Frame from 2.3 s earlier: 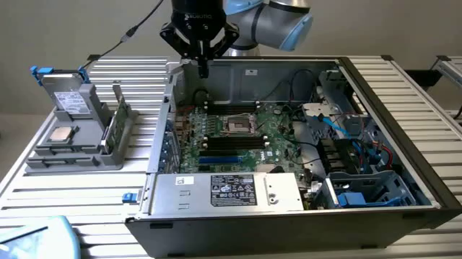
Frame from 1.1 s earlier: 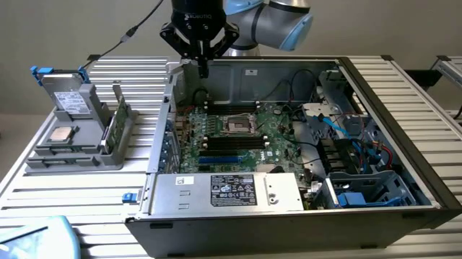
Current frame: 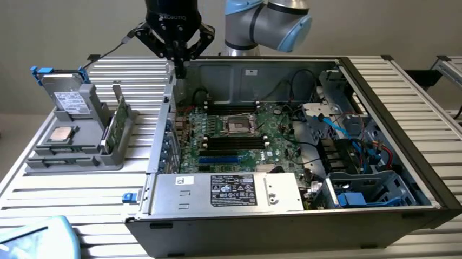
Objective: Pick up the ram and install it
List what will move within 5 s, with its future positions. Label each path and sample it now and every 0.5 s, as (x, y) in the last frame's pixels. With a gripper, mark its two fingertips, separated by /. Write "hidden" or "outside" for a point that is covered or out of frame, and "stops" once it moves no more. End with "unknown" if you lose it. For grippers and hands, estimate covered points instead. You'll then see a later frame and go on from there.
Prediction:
gripper: (181, 75)/(181, 75) (169, 76)/(169, 76) (157, 77)/(157, 77) (145, 78)/(145, 78) (133, 80)/(133, 80) (122, 81)/(121, 81) (110, 84)/(110, 84) (99, 87)/(99, 87) (89, 89)/(89, 89) (82, 92)/(82, 92) (75, 95)/(75, 95)

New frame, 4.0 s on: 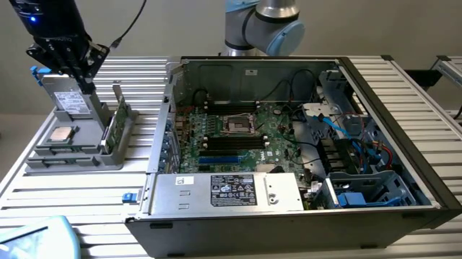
gripper: (89, 89)/(89, 89) (82, 92)/(82, 92) (75, 95)/(75, 95) (68, 97)/(67, 97) (60, 100)/(60, 100) (53, 104)/(52, 104) (49, 108)/(48, 108) stops

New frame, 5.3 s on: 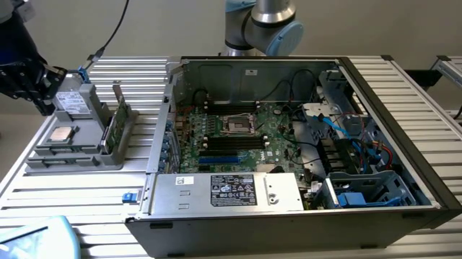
gripper: (49, 110)/(49, 110) (50, 113)/(49, 113) (50, 114)/(49, 114) (49, 115)/(49, 115) (49, 115)/(49, 115) (49, 116)/(49, 116) stops

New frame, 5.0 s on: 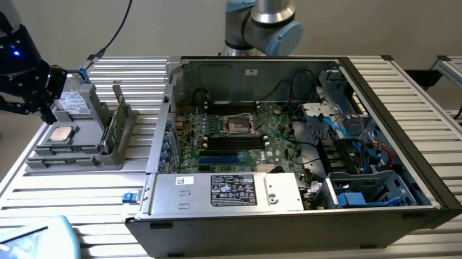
gripper: (50, 120)/(50, 120) (50, 120)/(50, 120) (51, 121)/(51, 121) (51, 122)/(51, 122) (52, 123)/(52, 123) (53, 124)/(53, 124) (52, 126)/(52, 126) (48, 126)/(47, 126) (48, 126)/(47, 127) (50, 123)/(45, 130) (52, 126)/(46, 133)

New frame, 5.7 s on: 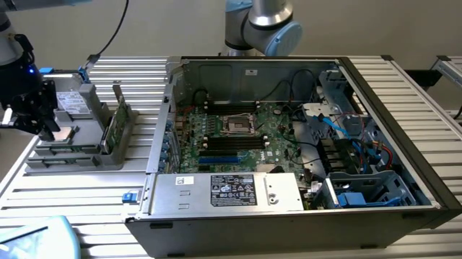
gripper: (53, 130)/(48, 138) (54, 133)/(50, 141) (55, 136)/(51, 144) (56, 140)/(52, 147) (56, 143)/(53, 151) (57, 146)/(54, 154) (58, 149)/(56, 157) (60, 152)/(58, 159) (62, 154)/(60, 161) (64, 155)/(62, 163) (66, 156)/(64, 163)

